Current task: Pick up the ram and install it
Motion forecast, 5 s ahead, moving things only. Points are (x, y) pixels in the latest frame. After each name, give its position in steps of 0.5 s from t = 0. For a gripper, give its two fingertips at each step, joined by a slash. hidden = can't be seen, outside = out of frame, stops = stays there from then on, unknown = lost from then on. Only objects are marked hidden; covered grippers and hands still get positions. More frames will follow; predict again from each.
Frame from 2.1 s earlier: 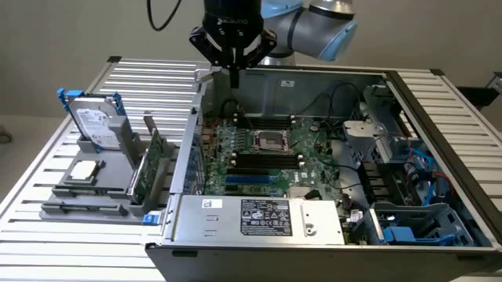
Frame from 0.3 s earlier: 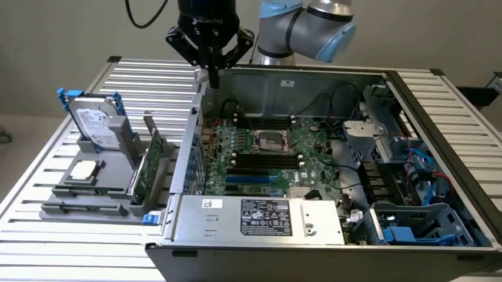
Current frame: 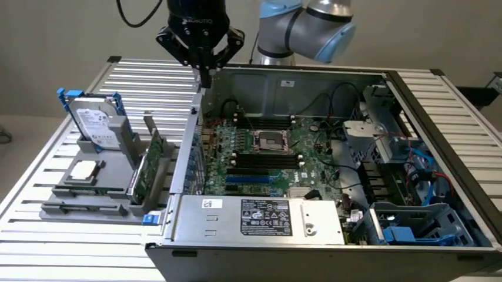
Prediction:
gripper: (209, 84)/(208, 84) (195, 84)/(195, 84) (182, 85)/(181, 85) (169, 86)/(169, 86) (158, 88)/(157, 88) (146, 90)/(146, 90) (134, 94)/(134, 94) (120, 97)/(120, 97) (106, 101)/(106, 101) (95, 104)/(95, 104) (86, 106)/(86, 106)

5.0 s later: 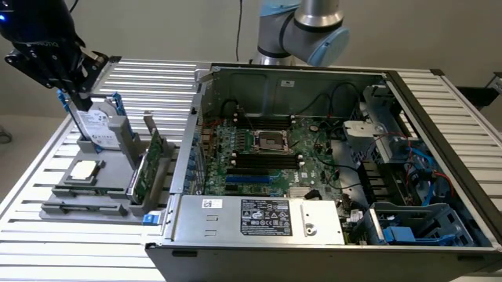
gripper: (86, 106)/(86, 106) (82, 107)/(81, 107) (80, 109)/(80, 109) (78, 110)/(78, 110) (76, 111)/(75, 111) (70, 115)/(70, 115) stops

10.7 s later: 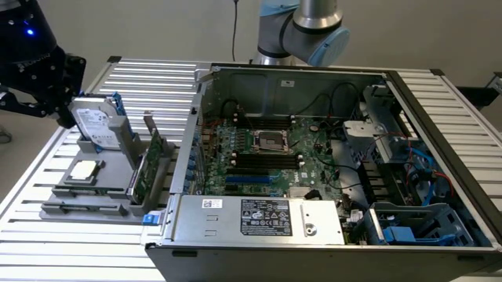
gripper: (68, 124)/(68, 124) (68, 125)/(68, 125) (68, 125)/(68, 126) (68, 126)/(68, 126) (69, 126)/(68, 127) (69, 127)/(68, 127) (69, 127)/(68, 127) (70, 123)/(65, 132) (67, 125)/(60, 137) (66, 132)/(58, 145) (66, 140)/(59, 153)

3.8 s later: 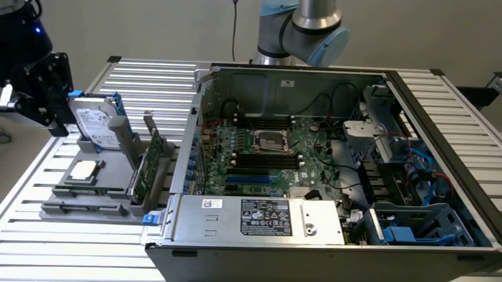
gripper: (69, 122)/(62, 134) (66, 129)/(58, 142) (66, 137)/(58, 149) (66, 144)/(59, 157) (67, 150)/(61, 163) (68, 157)/(62, 171) (70, 162)/(63, 176) (72, 167)/(65, 181) (74, 171)/(67, 185) (76, 175)/(69, 189) (78, 178)/(72, 192)

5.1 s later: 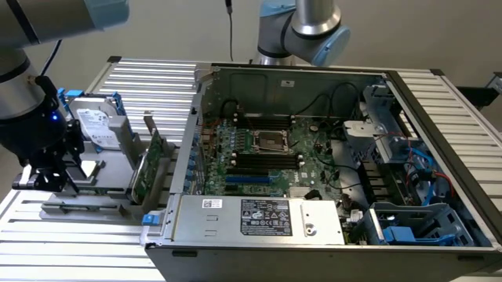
gripper: (79, 179)/(72, 192) (81, 182)/(75, 195) (83, 185)/(77, 198) (85, 188)/(79, 201) (87, 191)/(81, 205) (89, 195)/(82, 208) (90, 198)/(84, 212) stops

